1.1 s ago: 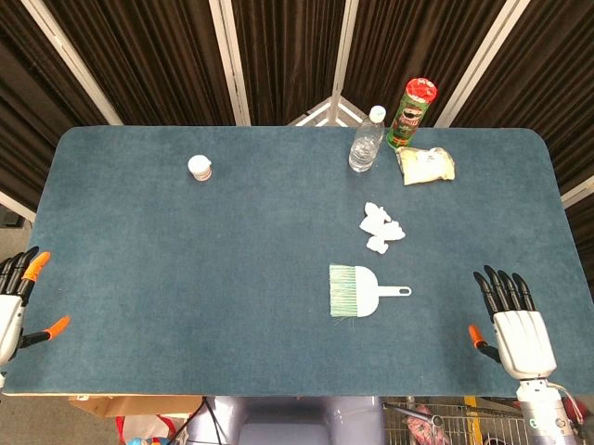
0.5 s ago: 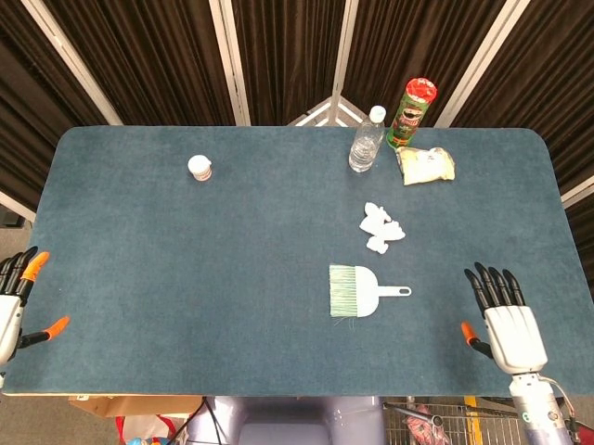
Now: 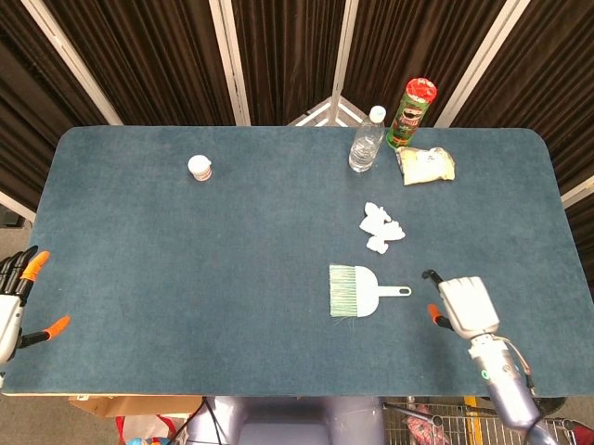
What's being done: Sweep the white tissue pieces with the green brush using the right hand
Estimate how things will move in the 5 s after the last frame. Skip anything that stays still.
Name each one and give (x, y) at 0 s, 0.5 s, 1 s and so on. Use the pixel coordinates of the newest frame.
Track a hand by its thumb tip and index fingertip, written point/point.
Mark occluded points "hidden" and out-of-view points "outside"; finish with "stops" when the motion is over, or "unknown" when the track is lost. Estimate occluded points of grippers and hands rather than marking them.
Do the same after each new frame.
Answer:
green hand brush: (363, 291) (363, 291) (363, 291) (363, 291) (363, 291) (361, 289) (353, 281) (341, 252) (357, 227) (396, 223) (432, 220)
small white tissue piece: (377, 212) (377, 212) (377, 212) (377, 212) (377, 212) (377, 212) (377, 212) (377, 212) (377, 212) (393, 204) (400, 201)
large white tissue piece: (383, 229) (383, 229) (383, 229) (383, 229) (383, 229) (383, 229) (383, 229) (383, 229) (383, 229) hidden (413, 230)
white tissue ball: (377, 245) (377, 245) (377, 245) (377, 245) (377, 245) (377, 245) (377, 245) (377, 245) (377, 245) (382, 245) (407, 248)
left robot hand: (69, 317)/(48, 252) (70, 317)/(50, 252) (71, 318)/(51, 252) (71, 318)/(52, 252) (72, 318)/(53, 252) (73, 318)/(54, 253) (73, 318)/(55, 253) (72, 318)/(53, 252) (72, 318)/(52, 251) (75, 319)/(55, 252) (81, 320)/(63, 253)
right robot hand: (430, 305)/(424, 275) (403, 301)/(400, 280) (395, 300)/(393, 280) (396, 297)/(395, 282) (393, 299)/(394, 284) (390, 297)/(391, 281) (384, 286)/(384, 271) (375, 255)/(373, 240) (385, 232)/(383, 216) (422, 228)/(422, 213) (457, 225)/(457, 210)

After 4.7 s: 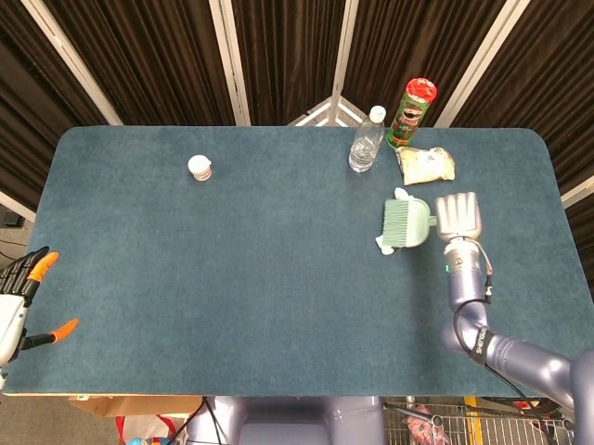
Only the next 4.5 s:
green hand brush: (414, 222) (444, 219) (387, 216) (388, 209) (429, 211) (472, 213) (469, 219) (404, 257) (361, 292) (383, 298)
small white tissue piece: (404, 198) (397, 203) (397, 203) (399, 204) (413, 200) (421, 199) stops
large white tissue piece: hidden (413, 230) (408, 229) (405, 229) (411, 227) (428, 232) hidden (437, 236) stops
white tissue ball: (385, 245) (421, 250) (431, 261) hidden (431, 261) stops
left robot hand: (77, 320)/(58, 253) (84, 320)/(66, 253) (84, 320)/(68, 253) (81, 320)/(62, 253) (83, 321)/(67, 254) (86, 321)/(70, 254) (88, 321)/(73, 255) (89, 322)/(75, 256) (85, 322)/(69, 256) (84, 322)/(67, 256)
right robot hand: (439, 227)/(439, 213) (469, 223)/(469, 209) (411, 220)/(409, 204) (410, 212)/(410, 198) (452, 215)/(453, 200) (494, 216)/(497, 201) (500, 223)/(500, 207) (441, 260)/(438, 240) (393, 292)/(390, 276) (417, 299)/(410, 268)

